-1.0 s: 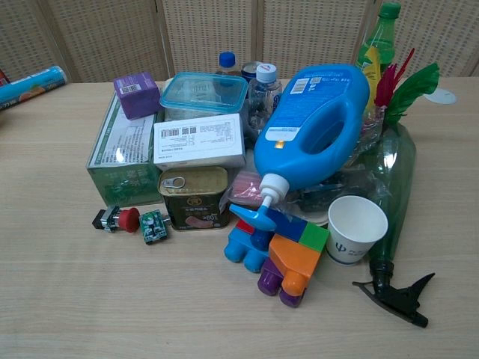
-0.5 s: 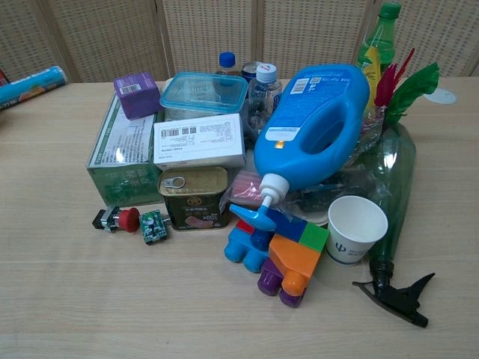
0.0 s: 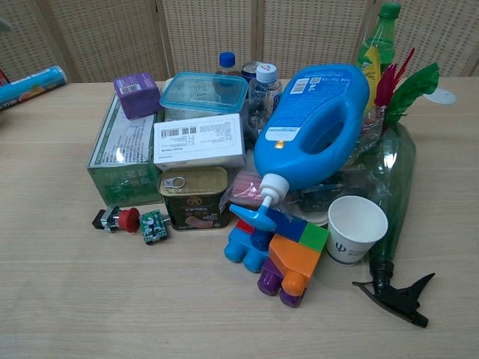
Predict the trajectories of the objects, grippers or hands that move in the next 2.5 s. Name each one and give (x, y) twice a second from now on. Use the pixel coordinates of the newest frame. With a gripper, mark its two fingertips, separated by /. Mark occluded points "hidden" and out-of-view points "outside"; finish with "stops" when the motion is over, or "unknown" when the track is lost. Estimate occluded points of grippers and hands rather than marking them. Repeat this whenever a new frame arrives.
small purple box: (138, 96) (138, 96) (138, 96) (135, 97) (127, 69) (124, 26)
robot gripper: (0, 93)/(12, 29) (88, 116)/(106, 49) (138, 124)/(152, 64) (145, 120)/(153, 78) (146, 87)/(146, 54) (146, 44)/(146, 10)

